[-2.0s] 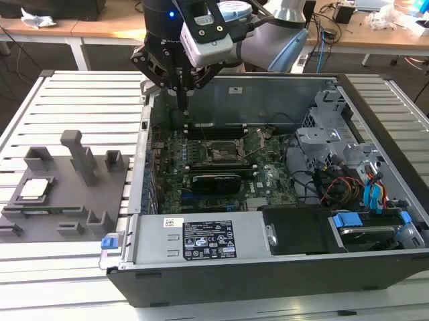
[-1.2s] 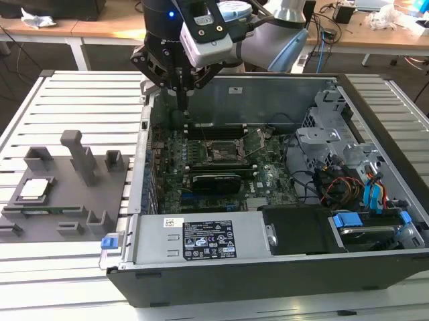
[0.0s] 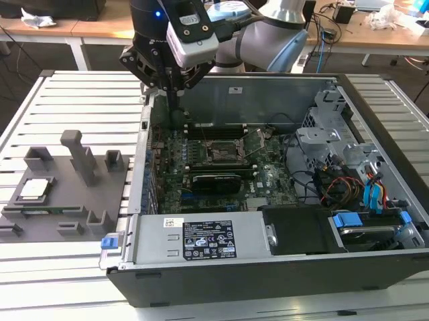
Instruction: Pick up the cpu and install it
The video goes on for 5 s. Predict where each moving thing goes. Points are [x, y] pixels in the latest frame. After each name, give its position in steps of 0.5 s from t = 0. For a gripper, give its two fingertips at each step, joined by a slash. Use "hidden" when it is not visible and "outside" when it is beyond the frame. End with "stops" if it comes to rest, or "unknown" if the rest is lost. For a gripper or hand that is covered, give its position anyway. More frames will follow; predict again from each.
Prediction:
gripper: [175, 108]/[175, 108] [171, 108]/[171, 108] [167, 108]/[167, 108] [163, 108]/[163, 108] [160, 108]/[160, 108] [157, 108]/[157, 108] [156, 108]/[156, 108] [155, 108]/[155, 108] [155, 108]/[154, 108] [153, 108]/[153, 108] [151, 108]/[150, 108]

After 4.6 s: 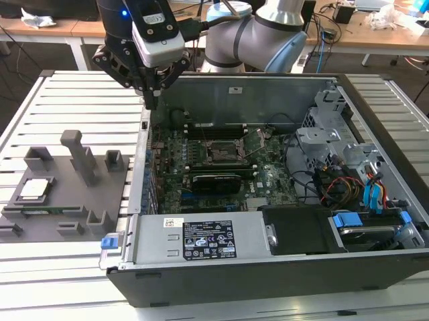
gripper: [153, 108]/[152, 108] [150, 108]/[150, 108] [147, 108]/[146, 108] [144, 108]/[143, 108] [141, 108]/[140, 108] [138, 108]/[137, 108] [132, 108]/[132, 108] [126, 108]/[125, 108] [122, 108]/[122, 108] [117, 108]/[117, 108] [113, 108]/[113, 108]

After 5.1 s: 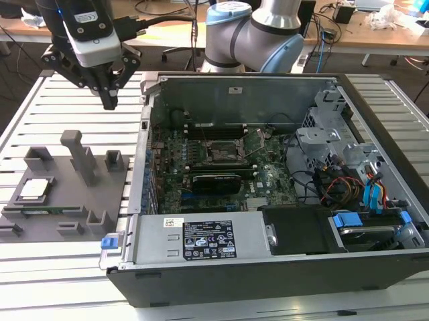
gripper: [113, 108]/[112, 108] [108, 108]/[108, 108] [104, 108]/[104, 108] [98, 108]/[98, 108] [94, 108]/[93, 108] [90, 108]/[90, 108] [86, 108]/[86, 108] [83, 108]/[82, 108] [80, 108]/[80, 108] [76, 108]/[75, 108] [69, 109]/[69, 109]

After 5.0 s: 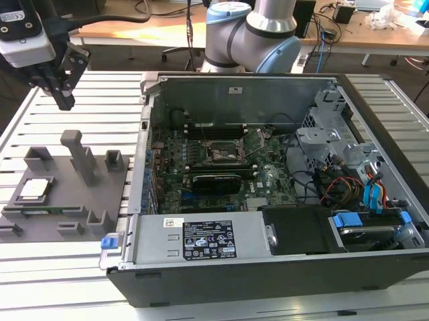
gripper: [69, 109]/[69, 109] [66, 109]/[65, 109] [61, 109]/[61, 109] [58, 109]/[57, 109] [52, 109]/[51, 109] [46, 111]/[45, 111] [40, 114]/[40, 114] [34, 117]/[34, 117] [31, 118]/[30, 118] [28, 118]/[28, 118] [25, 119]/[25, 119]

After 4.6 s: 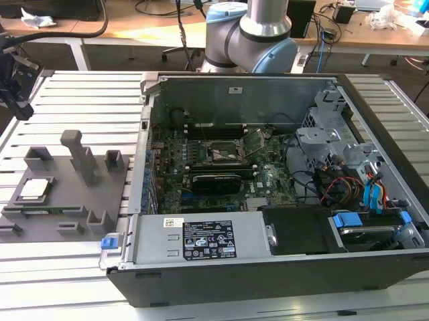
gripper: [28, 118]/[27, 118] [25, 119]/[25, 119] [22, 119]/[21, 119] [19, 120]/[19, 120] [18, 120]/[18, 120] [22, 125]/[21, 125] [25, 133]/[25, 133] [27, 139]/[26, 139] stops

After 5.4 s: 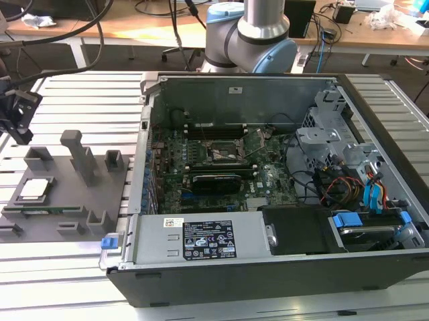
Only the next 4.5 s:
gripper: [27, 142]/[27, 142] [26, 146]/[26, 146] [25, 154]/[24, 154] [24, 159]/[24, 159] [23, 163]/[22, 163] [23, 168]/[23, 168] [25, 171]/[25, 171] [26, 176]/[26, 176] [30, 181]/[29, 181] [32, 184]/[32, 184]

